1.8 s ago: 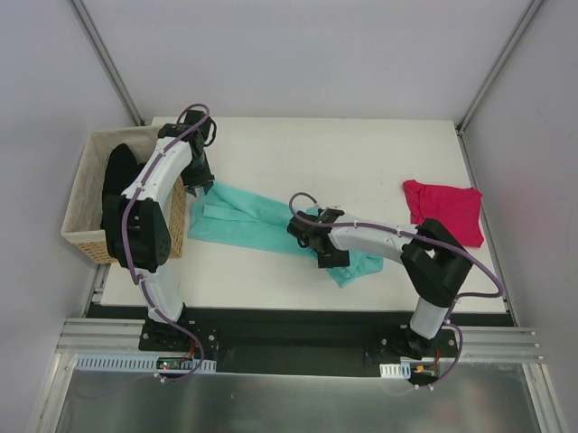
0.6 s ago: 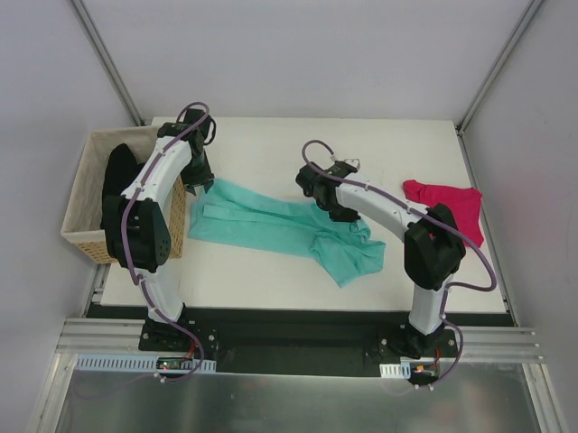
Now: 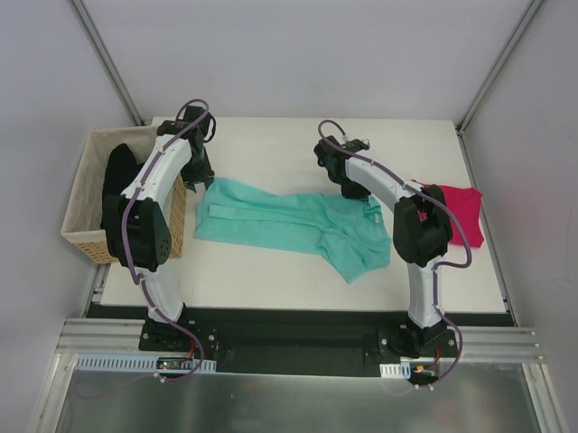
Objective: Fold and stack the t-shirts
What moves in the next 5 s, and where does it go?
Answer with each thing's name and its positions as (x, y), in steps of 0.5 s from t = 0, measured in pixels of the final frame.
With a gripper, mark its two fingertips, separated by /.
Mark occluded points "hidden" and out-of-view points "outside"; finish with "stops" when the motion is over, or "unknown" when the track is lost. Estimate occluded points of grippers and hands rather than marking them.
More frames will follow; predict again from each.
robot's left gripper: (195, 190)/(204, 188) (196, 188)/(204, 186) (195, 189)/(204, 187) (195, 192)/(203, 190) (195, 192)/(203, 190) (196, 194)/(204, 193) (197, 195)/(204, 193) (197, 172)/(205, 170) (198, 180)/(206, 178) stops
robot's right gripper: (367, 199)/(367, 199) (370, 198)/(370, 198) (370, 192)/(370, 192) (371, 192)/(371, 192) (360, 215)/(361, 215) (334, 244)/(334, 244) (328, 256)/(333, 255) (316, 199)/(326, 198) (350, 192)/(359, 191) (348, 208)/(357, 208) (345, 208)/(353, 208)

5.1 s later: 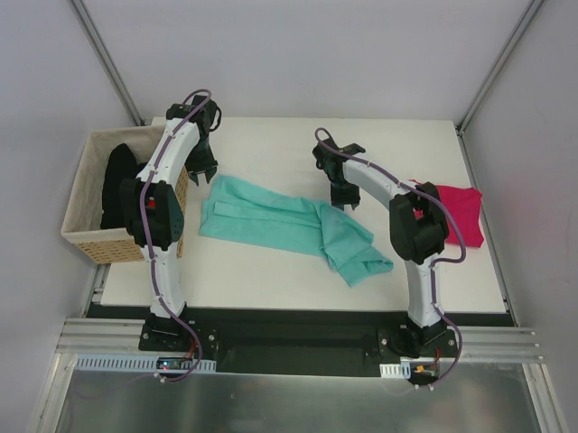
teal t-shirt: (294, 227) (294, 227) (294, 227) (295, 227) (297, 227) (302, 223) (310, 216) stops
robot's left gripper: (196, 184)/(204, 182) (196, 188)/(204, 186) (196, 188)/(204, 186) (195, 190)/(203, 188) (196, 190)/(203, 189) (196, 189)/(204, 188) (196, 187)/(204, 185) (195, 189)/(203, 187) (194, 196)/(202, 194) (194, 196)/(202, 194) (196, 186)/(205, 184)
robot's right gripper: (344, 209)/(353, 208) (338, 210)/(348, 209) (332, 207)/(342, 207) (332, 211)/(342, 211) (339, 215)/(341, 215) (341, 214)/(341, 214) (347, 193)/(347, 193) (345, 190)/(345, 190) (345, 193)/(347, 193) (349, 187)/(353, 187) (355, 181)/(363, 181)

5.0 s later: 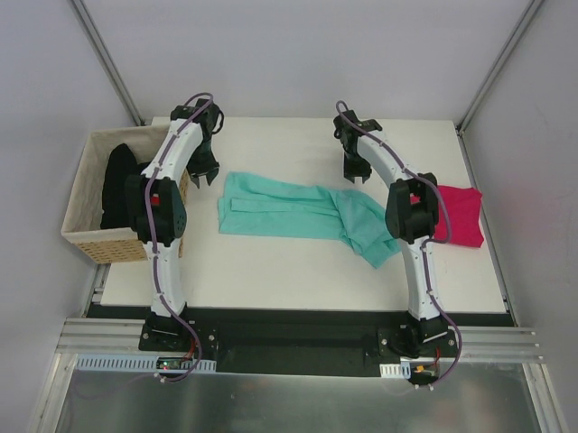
teal t-shirt: (312, 216) (312, 216) (312, 216) (312, 216) (313, 215) (317, 212) (321, 210) (320, 209) (321, 207) (324, 203) (325, 199)
robot's left gripper: (197, 186)/(205, 184) (196, 185)/(205, 183) (196, 186)/(205, 184) (196, 190)/(205, 187) (196, 191)/(205, 189) (196, 190)/(205, 188) (195, 194)/(204, 192) stops
robot's right gripper: (355, 181)/(363, 181) (351, 187)/(358, 187) (349, 191)/(353, 191) (349, 193)/(353, 193) (352, 193)/(352, 193) (357, 191)/(358, 191) (363, 180)/(363, 180) (355, 180)/(355, 180) (349, 174)/(349, 174) (358, 159)/(358, 159) (366, 155)/(366, 155)

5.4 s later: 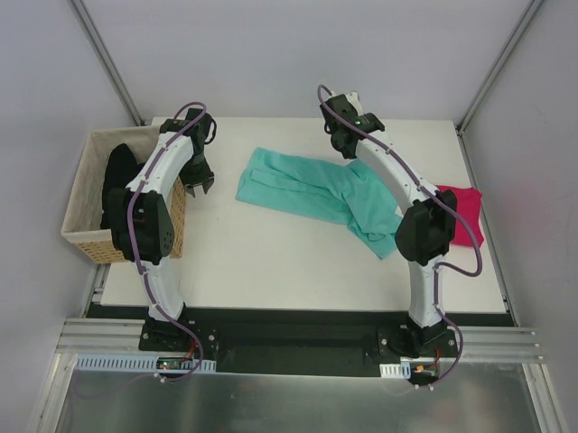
teal t-shirt: (327, 196) (330, 191) (334, 185) stops
robot's left gripper: (193, 195)/(202, 192) (194, 191)/(203, 188) (194, 191)/(203, 188) (198, 193)/(207, 190) (198, 195)/(207, 193) (196, 194)/(207, 191) (207, 179)/(220, 176) (228, 173)/(243, 170) (233, 174)/(247, 171) (225, 167)/(240, 164) (217, 169)/(234, 166)
robot's right gripper: (370, 150)/(370, 150) (371, 142)/(371, 142) (376, 123)/(376, 123) (372, 129)/(372, 129) (383, 136)/(383, 136) (384, 133)/(402, 126) (384, 125)/(404, 121) (361, 141)/(382, 136) (337, 156)/(343, 155) (321, 178)/(321, 178) (315, 183)/(315, 183)

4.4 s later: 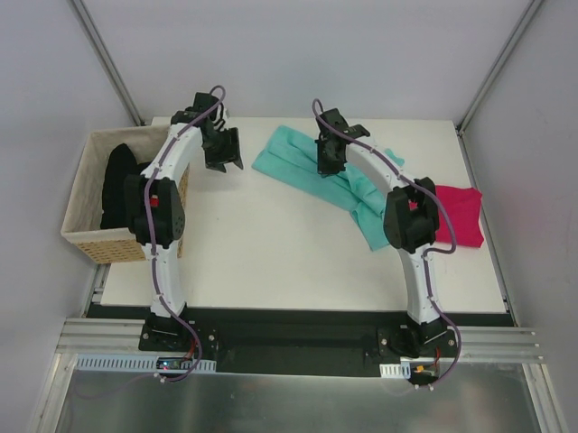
teal t-shirt: (338, 182) (338, 182) (338, 182) (333, 184) (320, 194) (302, 210) (297, 219) (294, 225) stops
robot's left gripper: (227, 170)/(242, 167) (219, 169)/(235, 166) (212, 171)/(229, 169) (206, 169)/(224, 167) (203, 175)/(221, 172) (200, 180)/(218, 177) (199, 182)/(217, 179) (204, 192)/(221, 189) (211, 181)/(227, 177) (214, 176)/(231, 173) (215, 173)/(231, 170)
robot's right gripper: (323, 176)/(323, 176) (315, 184)/(315, 184) (319, 183)/(319, 183) (316, 186)/(316, 186) (302, 202)/(302, 202) (286, 224)/(286, 224) (273, 237)/(275, 237) (273, 198)/(283, 197) (328, 166)/(343, 168) (327, 170)/(341, 172) (340, 181)/(342, 182)

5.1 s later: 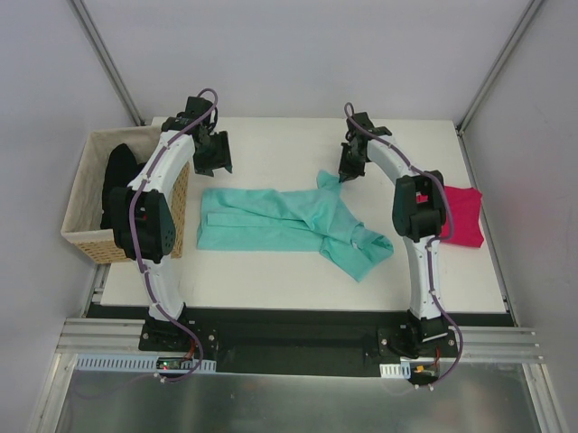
teal t-shirt: (294, 225) (298, 221) (304, 215) (310, 210) (315, 205) stops
robot's left gripper: (215, 173)/(231, 170) (215, 174)/(231, 171) (214, 177)/(230, 174) (213, 183)/(229, 179) (213, 182)/(229, 179) (217, 176)/(233, 173) (221, 159)/(237, 154) (223, 169)/(237, 163) (230, 173)/(233, 172) stops
robot's right gripper: (341, 181)/(341, 181) (342, 172)/(342, 172) (345, 149)/(345, 149) (347, 148)/(347, 148) (359, 141)/(359, 141) (353, 143)/(353, 143) (343, 156)/(343, 156) (330, 160)/(330, 160) (325, 162)/(325, 162) stops

